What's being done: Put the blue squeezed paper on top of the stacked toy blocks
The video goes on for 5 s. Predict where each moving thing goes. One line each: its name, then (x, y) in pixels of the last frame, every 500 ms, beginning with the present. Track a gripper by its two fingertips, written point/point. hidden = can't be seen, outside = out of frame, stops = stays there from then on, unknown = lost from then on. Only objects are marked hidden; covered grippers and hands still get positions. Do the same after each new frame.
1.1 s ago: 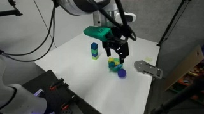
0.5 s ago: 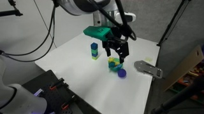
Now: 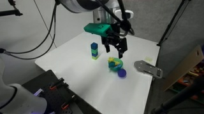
blue crumpled paper: (112, 65) (112, 65) (112, 65) (112, 65) (112, 65) (112, 65) (112, 65) (114, 65) (114, 57) (111, 49) (107, 42)
gripper: (120, 59)/(109, 53) (121, 54)/(111, 49) (121, 54)/(112, 48) (118, 57)/(111, 51) (116, 63)/(110, 58) (115, 65)/(109, 60) (114, 66)/(108, 61) (113, 65)/(111, 63) (114, 58)/(112, 57) (111, 49)/(110, 48) (107, 42)/(105, 41)

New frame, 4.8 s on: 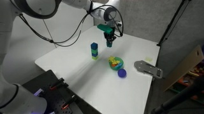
blue crumpled paper: (109, 44) (104, 39) (100, 39) (96, 40) (96, 40) (96, 40) (97, 43) (102, 54) stops
gripper: (109, 45)/(108, 44) (104, 39)/(102, 38) (100, 39)/(98, 38) (96, 40)/(94, 39) (94, 41)/(93, 40) (94, 41)/(93, 40) (96, 42)/(91, 38) (100, 39)/(94, 36) (108, 34)/(100, 31) (106, 31)/(98, 28) (101, 30)/(92, 28)

